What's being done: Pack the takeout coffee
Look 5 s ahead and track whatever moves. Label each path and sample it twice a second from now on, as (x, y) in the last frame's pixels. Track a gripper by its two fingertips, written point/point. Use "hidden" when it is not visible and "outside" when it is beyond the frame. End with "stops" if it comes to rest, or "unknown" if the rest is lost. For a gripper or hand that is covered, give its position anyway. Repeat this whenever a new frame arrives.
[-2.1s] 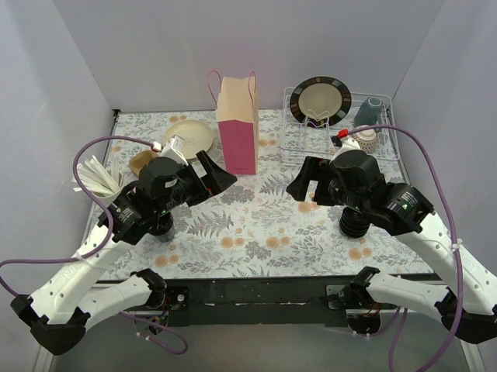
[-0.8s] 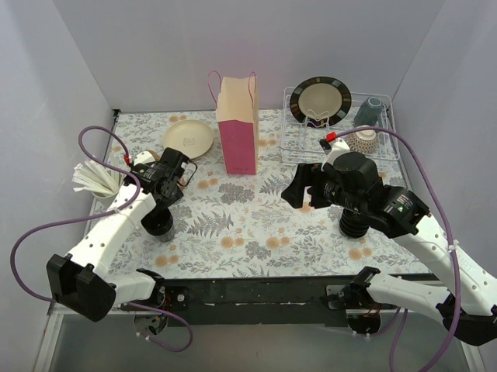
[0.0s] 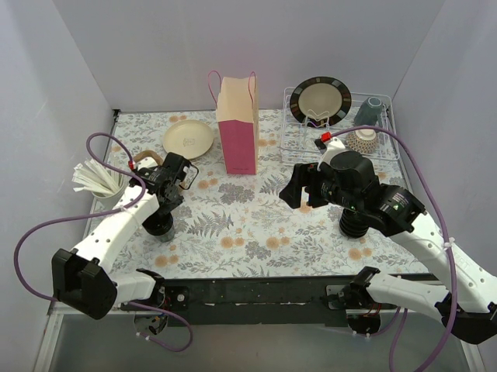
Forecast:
dark coffee cup: (160, 226) (160, 226) (159, 224) (158, 222) (158, 224) (159, 227) (159, 228) (161, 218) (164, 200) (170, 184) (226, 206)
robot's left gripper: (164, 210)/(169, 206) (166, 209)/(167, 208) (162, 204)/(164, 203) (160, 203)/(162, 202) (163, 211)/(165, 210) (164, 214)/(169, 211) (165, 213)/(167, 212) (164, 206)/(166, 205) (162, 191)/(163, 190) (178, 170)/(180, 169) (238, 198)/(240, 199)
robot's right gripper: (281, 193)/(304, 189) (279, 194)/(302, 189) (278, 195)/(302, 189) (278, 194)/(301, 188) (278, 194)/(301, 187) (279, 193)/(302, 187) (279, 193)/(302, 187) (279, 193)/(302, 187) (277, 194)/(300, 188) (275, 186)/(298, 180) (294, 183)/(318, 182)

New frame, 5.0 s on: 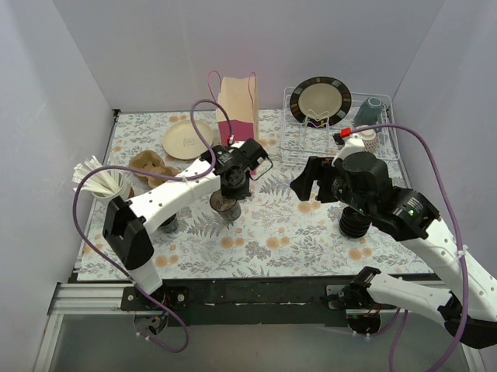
dark coffee cup: (225, 206) (235, 213) stops
black cup lid: (356, 217) (356, 217) (356, 217) (356, 217) (356, 217) (357, 216) (358, 213) (358, 207) (358, 196) (313, 188) (273, 196)
robot's left gripper: (236, 197)/(238, 197) (248, 208)/(253, 209) (238, 199)/(268, 200) (213, 202)/(244, 201) (212, 205)/(243, 204) (211, 206)/(242, 205) (208, 209)/(239, 209) (210, 208)/(241, 207) (212, 202)/(242, 204) (224, 184)/(243, 208) (248, 177)/(258, 211)
robot's right gripper: (292, 183)/(316, 181) (307, 185)/(331, 186) (314, 189)/(338, 192) (340, 200)/(356, 201) (342, 213)/(352, 212) (341, 212)/(349, 212) (345, 211)/(346, 211) (344, 207)/(346, 207) (345, 196)/(346, 196) (289, 183)/(290, 183) (268, 198)/(268, 198)

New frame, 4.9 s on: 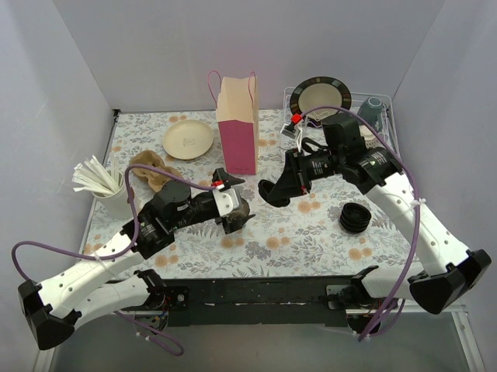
black cup lid: (273, 193) (270, 205) (269, 214) (267, 215) (264, 203) (254, 174) (258, 153) (260, 154) (261, 160) (254, 177) (245, 195)
robot's left gripper: (245, 181)/(256, 214) (261, 182)/(264, 216) (266, 200)/(264, 225) (265, 214)/(264, 222) (263, 201)/(266, 207) (245, 170)/(247, 169) (251, 150)/(251, 147) (250, 158)/(250, 155) (243, 173)/(249, 161) (222, 186)/(244, 182) (210, 203)/(229, 197)
robot's right gripper: (267, 196)/(267, 196) (266, 208)/(266, 208) (264, 217)/(264, 217) (262, 214)/(262, 213) (267, 179)/(280, 172) (275, 178)/(286, 177) (271, 165)/(276, 164) (268, 160)/(270, 161) (273, 160)/(273, 160) (261, 176)/(264, 177) (250, 192)/(252, 193)

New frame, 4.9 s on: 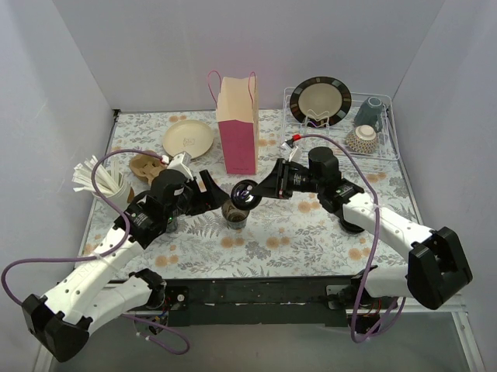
black cup lid: (246, 195) (239, 199) (236, 206) (235, 208) (235, 208) (236, 208) (238, 207) stops
robot's left gripper: (209, 200)/(228, 195) (209, 211)/(227, 204) (207, 217)/(224, 210) (208, 217)/(225, 210) (206, 217)/(223, 211) (206, 219)/(223, 213) (207, 218)/(224, 211) stops
robot's right gripper: (251, 191)/(254, 192) (244, 195)/(246, 196) (240, 201)/(242, 202) (237, 203)/(240, 204) (237, 203)/(239, 205) (237, 204)/(240, 205) (239, 202)/(241, 203) (242, 200)/(244, 201) (243, 201)/(245, 203) stops

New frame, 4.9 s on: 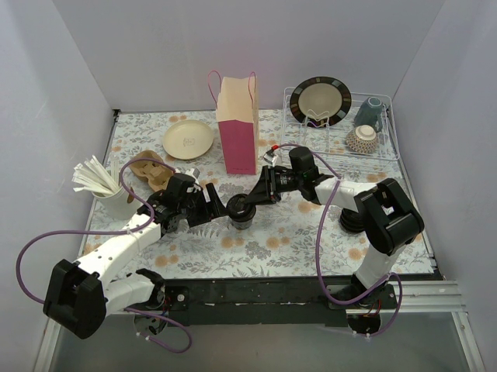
robot's left gripper: (211, 219)/(228, 212) (211, 219)/(228, 212) (211, 219)/(229, 212) (210, 217)/(230, 209) (215, 210)/(234, 204) (220, 208)/(236, 203) (221, 211)/(238, 206) (224, 215)/(243, 208) (229, 216)/(246, 211) (233, 217)/(246, 213) (236, 216)/(246, 213)
robot's right gripper: (244, 200)/(247, 202) (245, 201)/(248, 203) (249, 199)/(253, 202) (256, 198)/(262, 202) (253, 198)/(260, 202) (252, 199)/(258, 201) (253, 205)/(259, 207) stops

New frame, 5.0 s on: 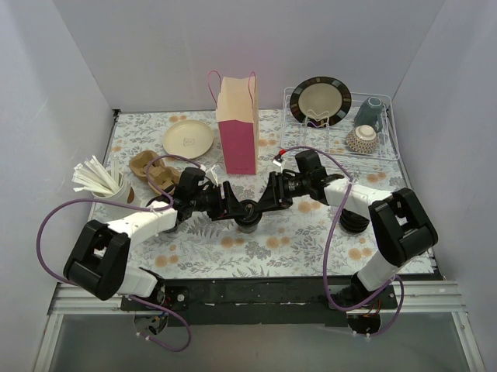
dark coffee cup: (248, 217) (250, 217) (251, 216) (252, 216) (255, 215) stops
black cup lid: (248, 212) (250, 212) (251, 212) (252, 212) (255, 211) (258, 211) stops
robot's left gripper: (236, 216)/(246, 213) (238, 216)/(247, 213) (240, 217)/(248, 214) (241, 217)/(249, 214) (244, 214)/(252, 212) (247, 213)/(254, 212) stops
robot's right gripper: (255, 207)/(260, 209) (263, 211)/(267, 212) (264, 213)/(266, 214) (266, 213)/(266, 214) (268, 196)/(270, 196) (270, 202)/(272, 203) (269, 204)/(272, 205) (271, 208)/(271, 209) (271, 211)/(271, 211) (271, 210)/(272, 211) (271, 202)/(275, 203)

